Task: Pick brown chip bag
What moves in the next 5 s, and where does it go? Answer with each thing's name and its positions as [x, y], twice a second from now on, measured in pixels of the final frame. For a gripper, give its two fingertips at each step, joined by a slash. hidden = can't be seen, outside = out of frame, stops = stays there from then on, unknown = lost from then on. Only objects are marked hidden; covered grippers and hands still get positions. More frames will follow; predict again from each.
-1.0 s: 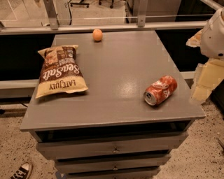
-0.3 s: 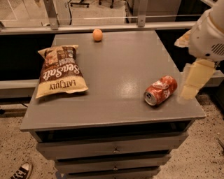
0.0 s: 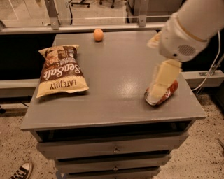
brown chip bag: [61, 70] [61, 70] [61, 70] [61, 70] [61, 70] [61, 70] [61, 70] [61, 70] [60, 69] [60, 65] [57, 56]
robot gripper: [153, 101]/[148, 45] [114, 97]/[116, 44] [91, 94]/[101, 44] [80, 96]/[92, 49] [61, 98]/[76, 56] [51, 97]/[68, 59] [55, 93]/[70, 59] [52, 92]/[67, 61] [52, 89]/[63, 68] [53, 79]/[57, 72] [51, 67]/[54, 62]

